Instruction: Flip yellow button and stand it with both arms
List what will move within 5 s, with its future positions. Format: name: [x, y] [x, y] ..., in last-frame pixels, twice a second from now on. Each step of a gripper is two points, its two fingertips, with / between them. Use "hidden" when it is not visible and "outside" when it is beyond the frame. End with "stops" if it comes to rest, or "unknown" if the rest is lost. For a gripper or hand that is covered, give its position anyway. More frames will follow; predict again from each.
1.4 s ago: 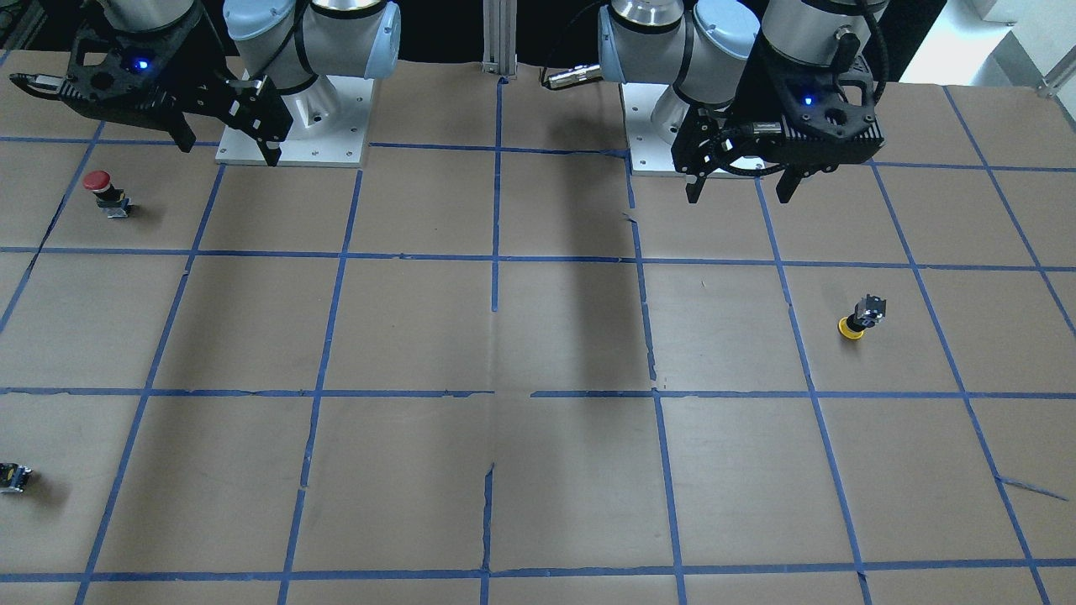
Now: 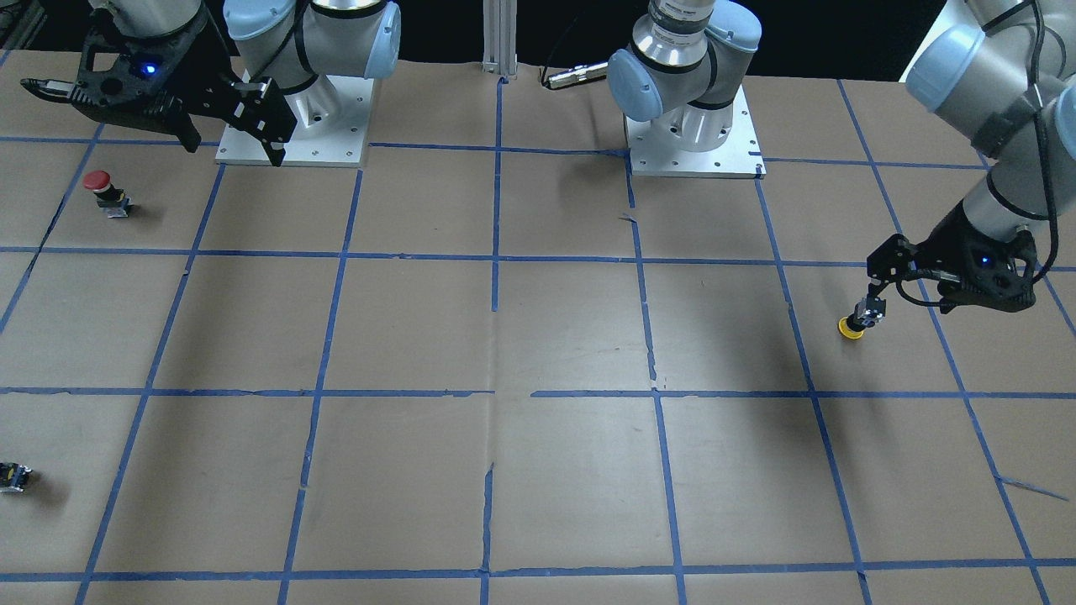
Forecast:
yellow push button: [863, 316] [863, 316] [863, 316] [858, 316] [827, 314] [796, 313] [695, 241] [583, 159] [471, 76] [428, 36] [420, 26]
robot's left gripper: [934, 306]/[867, 292] [930, 326]/[873, 306] [904, 322]/[851, 300] [890, 322]/[849, 306] [875, 318]/[856, 311] [827, 312]/[807, 302] [672, 268]/[655, 252] [547, 175]/[535, 150] [491, 90]/[487, 57] [441, 44]/[437, 10] [433, 33]/outside
robot's right gripper: [277, 161]/[200, 148] [277, 161]/[200, 149] [277, 162]/[201, 149] [277, 162]/[200, 149] [277, 162]/[200, 149] [278, 164]/[201, 153] [325, 143]/[270, 120] [366, 104]/[339, 75] [347, 88]/[349, 50] [348, 67]/[365, 23] [358, 67]/[373, 18]

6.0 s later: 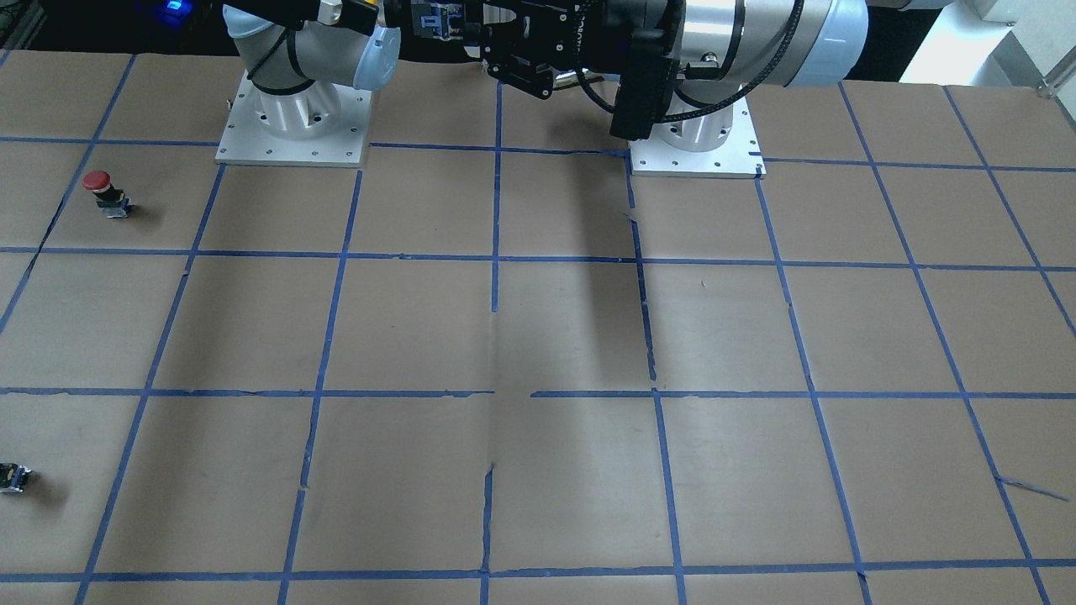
yellow push button: [417, 17] [415, 14] [413, 17] [410, 20] [365, 48] [290, 95] [219, 149] [152, 209] [98, 258] [75, 280] [52, 301]
robot's left gripper: [430, 28]/outside [430, 24]/outside [430, 29]/outside [447, 59]/outside [469, 106]/[444, 19] [550, 209]/[496, 164] [673, 253]/[603, 240] [755, 219]/[670, 215] stops
robot's right gripper: [376, 22]/outside [388, 17]/outside [386, 17]/outside [378, 25]/[384, 4] [301, 77]/[311, 57] [260, 111]/[254, 98] [192, 146]/[169, 137] [145, 226]/[116, 220] [101, 258]/[71, 255] [75, 285]/[43, 284] [59, 299]/[27, 299]

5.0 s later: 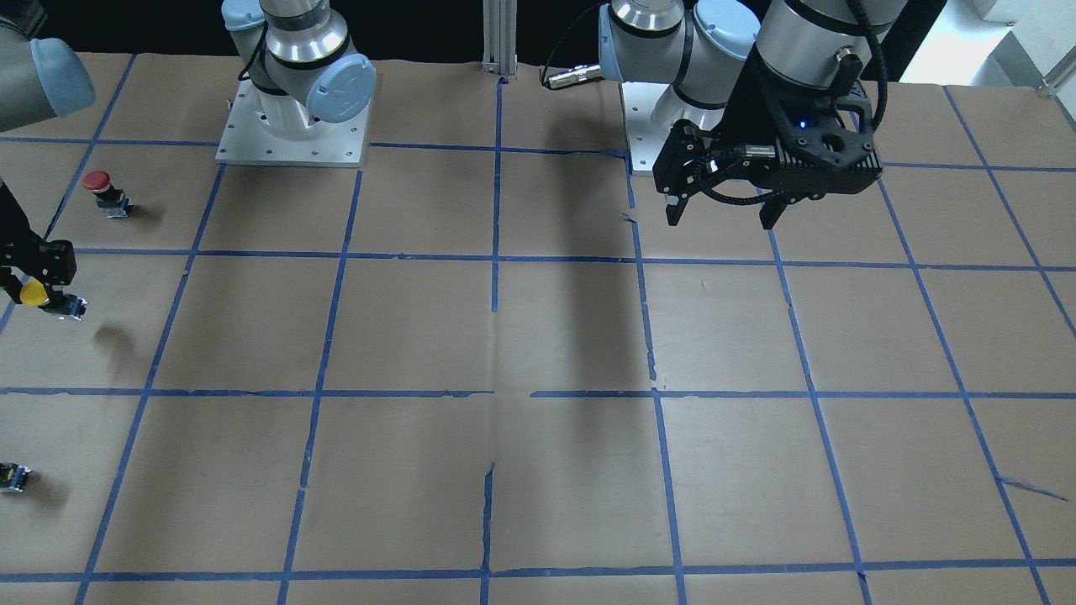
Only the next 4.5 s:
robot's left gripper: [759, 225]/[675, 221] [758, 225]/[673, 221] [759, 225]/[675, 222] [765, 226]/[680, 223] [767, 226]/[681, 222] [769, 226]/[684, 223] [780, 224]/[695, 222] stops
robot's right gripper: [59, 299]/[27, 299] [58, 310]/[25, 309] [61, 311]/[28, 311] [66, 314]/[34, 315] [74, 312]/[20, 312] [69, 304]/outside [45, 272]/outside [96, 233]/[18, 217] [248, 180]/[165, 165] [290, 173]/[212, 159]

